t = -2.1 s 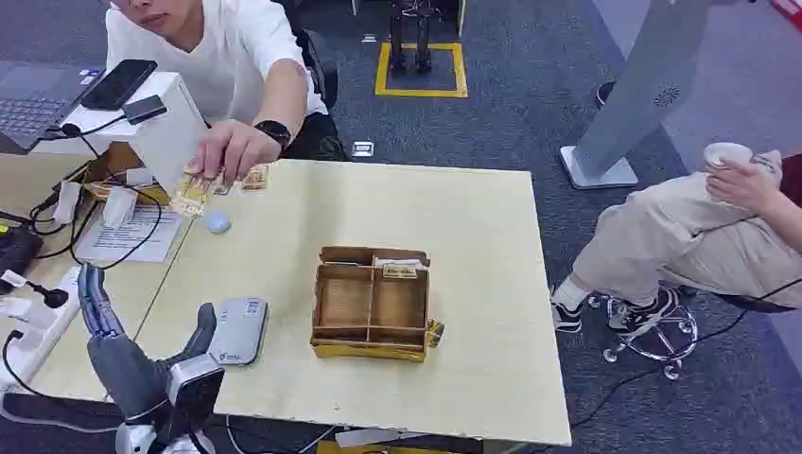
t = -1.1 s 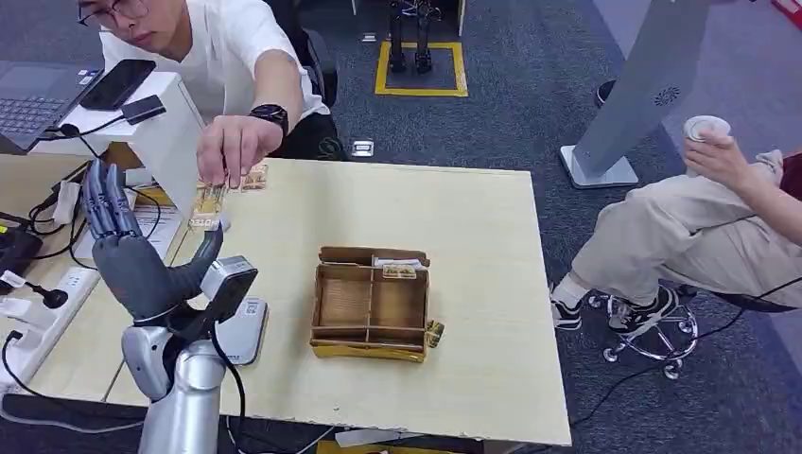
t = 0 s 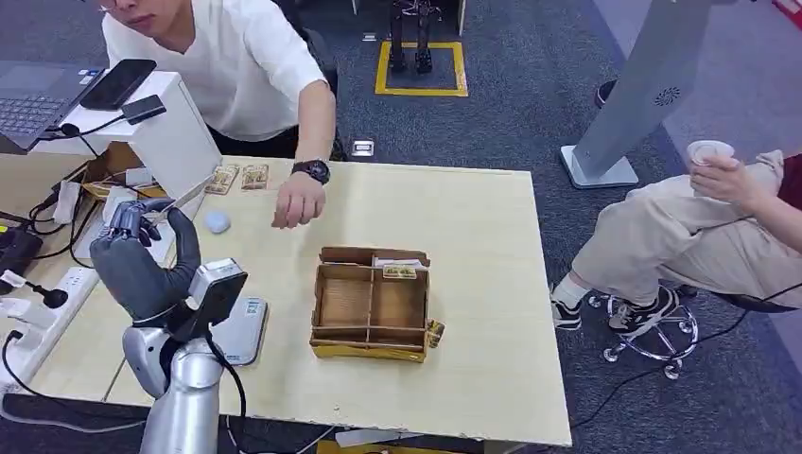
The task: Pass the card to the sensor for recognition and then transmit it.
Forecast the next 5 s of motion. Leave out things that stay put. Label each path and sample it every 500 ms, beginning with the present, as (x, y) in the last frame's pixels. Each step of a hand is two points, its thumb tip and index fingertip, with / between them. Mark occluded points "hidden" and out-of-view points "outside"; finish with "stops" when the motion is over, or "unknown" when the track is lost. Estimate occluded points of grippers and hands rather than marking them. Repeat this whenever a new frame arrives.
yellow printed card: (184, 197) (179, 202) (187, 243) (208, 278) (228, 302) (237, 311) (243, 311) (254, 315) (261, 310) (252, 276) (242, 242)
white paper cup: (709, 163) (698, 211) (680, 238) (678, 248) (674, 250) (672, 250) (669, 250) (670, 248) (688, 201) (677, 172) (665, 143)
five-fingered robot hand: (172, 211)/(168, 201) (165, 214)/(160, 204) (179, 250)/(175, 241) (204, 281)/(199, 272) (226, 309)/(221, 297) (234, 317)/(231, 307) (244, 324)/(241, 312) (258, 326)/(252, 315) (263, 324)/(259, 312) (249, 289)/(243, 277) (236, 254)/(228, 242)
human hand with wristwatch on the left: (274, 222)/(281, 227) (303, 235)/(309, 243) (303, 238)/(309, 248) (303, 238)/(309, 248) (303, 237)/(309, 248) (303, 237)/(309, 248) (303, 237)/(309, 248) (305, 237)/(311, 248) (305, 237)/(311, 248) (276, 227)/(287, 240) (248, 218)/(263, 232)
human hand on the right: (706, 158)/(689, 168) (692, 211)/(683, 219) (673, 238)/(668, 247) (672, 251)/(667, 258) (668, 251)/(664, 260) (665, 252)/(663, 260) (662, 253)/(662, 261) (663, 250)/(659, 258) (678, 201)/(673, 207) (678, 166)/(663, 175) (678, 131)/(652, 143)

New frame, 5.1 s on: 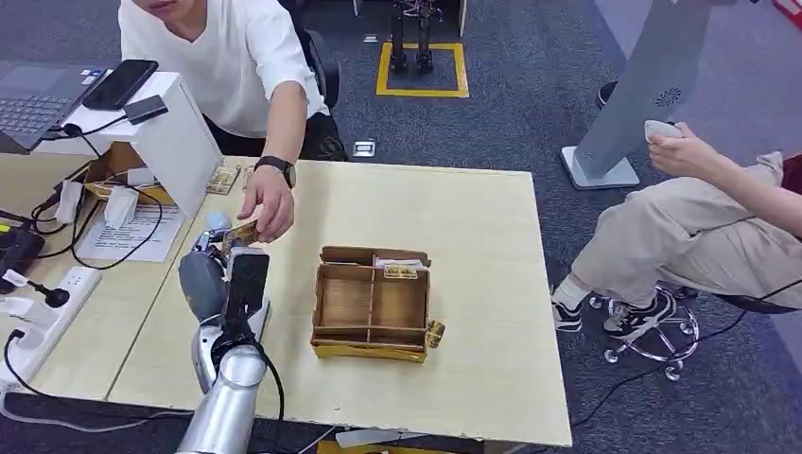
yellow printed card: (241, 236) (234, 217) (228, 198) (223, 183) stops
white paper cup: (663, 137) (710, 150) (757, 163) (794, 173) hidden hidden (796, 169) (781, 166) (757, 162) (748, 161) (740, 161)
five-fingered robot hand: (233, 247)/(224, 235) (242, 243)/(206, 222) (252, 239)/(189, 209) (254, 244)/(162, 207) (232, 279)/(116, 241) (286, 318)/(195, 248) (349, 365)/(297, 264) (377, 393)/(355, 292) (392, 409)/(395, 320) (393, 399)/(399, 315) (394, 388)/(404, 311)
human hand with wristwatch on the left: (242, 216)/(258, 231) (244, 199)/(257, 212) (246, 183)/(255, 194) (248, 167)/(255, 177) (246, 158)/(256, 168) (247, 158)/(255, 173) (247, 157)/(253, 179) (247, 160)/(251, 182) stops
human hand on the right: (678, 124)/(650, 137) (719, 139)/(696, 153) (759, 155)/(742, 170) (792, 167)/(778, 183) outside (800, 161)/(789, 174) (793, 157)/(781, 173) (773, 153)/(761, 168) (746, 151)/(736, 161) (738, 151)/(728, 160) (730, 151)/(719, 159)

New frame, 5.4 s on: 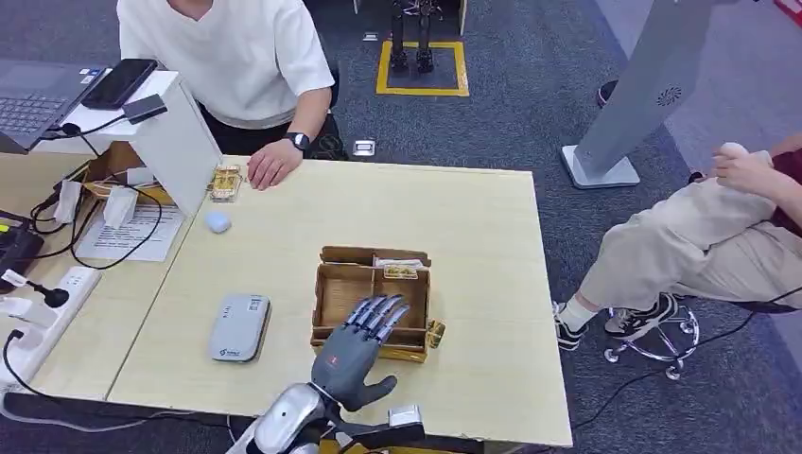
cardboard box with dividers: (371, 305) (371, 305) (371, 305) (371, 305) (358, 325) (353, 331) (353, 331) (354, 326) (354, 319) (354, 312) (354, 299)
white paper cup: (733, 161) (714, 166) (706, 164) (702, 164) (702, 164) (700, 164) (703, 161) (703, 161) (702, 162) (700, 165) (697, 170)
five-fingered robot hand: (395, 380)/(407, 307) (406, 375)/(417, 300) (403, 378)/(415, 305) (409, 365)/(417, 320) (407, 350)/(412, 334) (406, 347)/(410, 336) (405, 346)/(410, 336) (404, 347)/(408, 322) (404, 348)/(406, 303) (403, 355)/(402, 292) (398, 350)/(399, 302)
human hand with wristwatch on the left: (249, 164)/(251, 184) (249, 164)/(251, 184) (249, 164)/(251, 184) (249, 164)/(251, 184) (249, 164)/(251, 184) (248, 164)/(251, 184) (290, 241)/(307, 255) (310, 256)/(326, 269) (325, 257)/(336, 269) (326, 251)/(341, 263) (324, 238)/(345, 251)
human hand on the right: (723, 151)/(713, 158) (706, 158)/(697, 167) (698, 157)/(688, 164) (694, 158)/(684, 167) (694, 158)/(685, 166) (693, 158)/(684, 166) (696, 156)/(686, 162) (696, 155)/(686, 161) (695, 153)/(686, 160) (692, 156)/(684, 163) (689, 160)/(681, 168)

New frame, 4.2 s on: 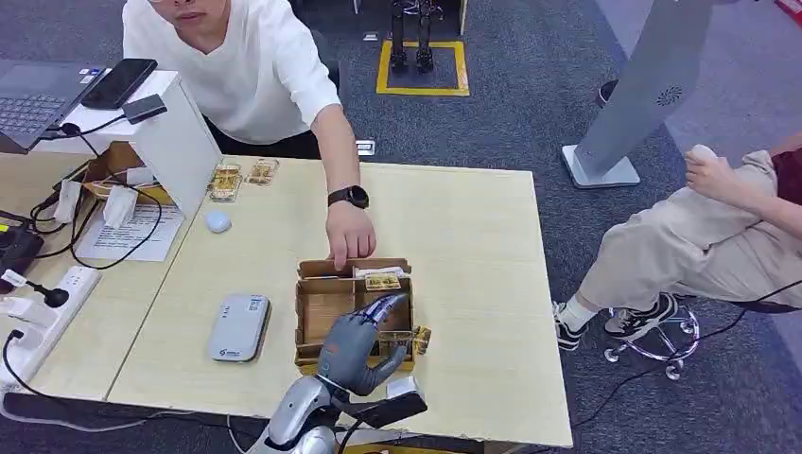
cardboard box with dividers: (355, 316) (354, 309) (355, 291) (355, 291) (355, 288) (356, 283) (357, 278) (355, 280) (356, 280) (367, 295) (375, 299)
pale orange printed card: (393, 344) (390, 337) (388, 324) (385, 325) (387, 320) (389, 312) (391, 306) (386, 314) (376, 320) (378, 337) (385, 342)
white paper cup: (702, 162) (699, 167) (696, 172) (694, 173) (692, 174) (691, 175) (692, 174) (694, 169) (694, 167) (690, 168) (697, 170)
five-fingered robot hand: (403, 349)/(405, 296) (402, 359)/(401, 289) (393, 339)/(398, 317) (389, 336)/(393, 313) (388, 342)/(391, 302) (387, 348)/(389, 292) (385, 356)/(388, 288) (382, 361)/(388, 295) (382, 357)/(386, 291) stops
human hand with wristwatch on the left: (331, 257)/(340, 268) (322, 248)/(342, 259) (327, 231)/(347, 244) (331, 231)/(348, 246) (357, 244)/(373, 262) (388, 258)/(403, 280) (402, 285)/(412, 307) (391, 305)/(409, 346) (320, 218)/(357, 227) (325, 245)/(357, 250) (329, 253)/(361, 253)

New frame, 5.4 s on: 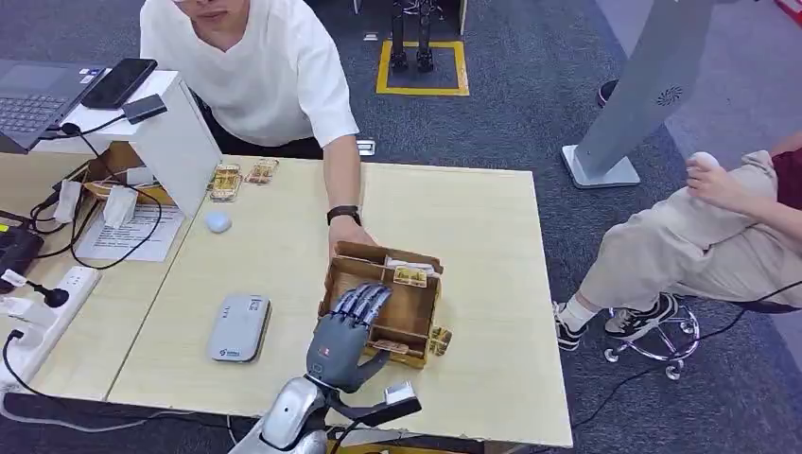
cardboard box with dividers: (381, 302) (382, 301) (382, 301) (382, 303) (380, 310) (379, 310) (379, 314) stops
pale orange printed card: (390, 346) (392, 342) (392, 344) (392, 347) (388, 358) (385, 355) (373, 336) (361, 317) (332, 283) (302, 247) (307, 242)
white paper cup: (703, 172) (710, 183) (713, 184) (714, 186) (715, 185) (718, 178) (721, 166) (724, 154) (715, 152) (703, 156) (710, 151)
five-fingered robot hand: (386, 352)/(388, 292) (378, 346)/(380, 327) (379, 352)/(379, 332) (379, 359)/(379, 338) (377, 364)/(381, 346) (374, 362)/(377, 344) (362, 348)/(362, 329) (349, 333)/(347, 315) (323, 300)/(317, 286) (295, 263)/(287, 254) (299, 258)/(291, 247)
human hand with wristwatch on the left: (332, 260)/(363, 256) (332, 261)/(363, 255) (331, 261)/(363, 255) (331, 260)/(362, 253) (332, 257)/(357, 249) (330, 258)/(353, 252) (322, 258)/(347, 258) (313, 257)/(340, 264) (306, 247)/(328, 255) (303, 233)/(318, 239) (305, 229)/(321, 236)
human hand on the right: (697, 162)/(687, 169) (703, 169)/(694, 177) (705, 171)/(696, 178) (707, 172)/(698, 179) (707, 171)/(698, 179) (712, 167)/(701, 175) (725, 155)/(705, 163) (739, 144)/(708, 151) (732, 141)/(697, 151) (717, 142)/(683, 155) (724, 138)/(689, 149)

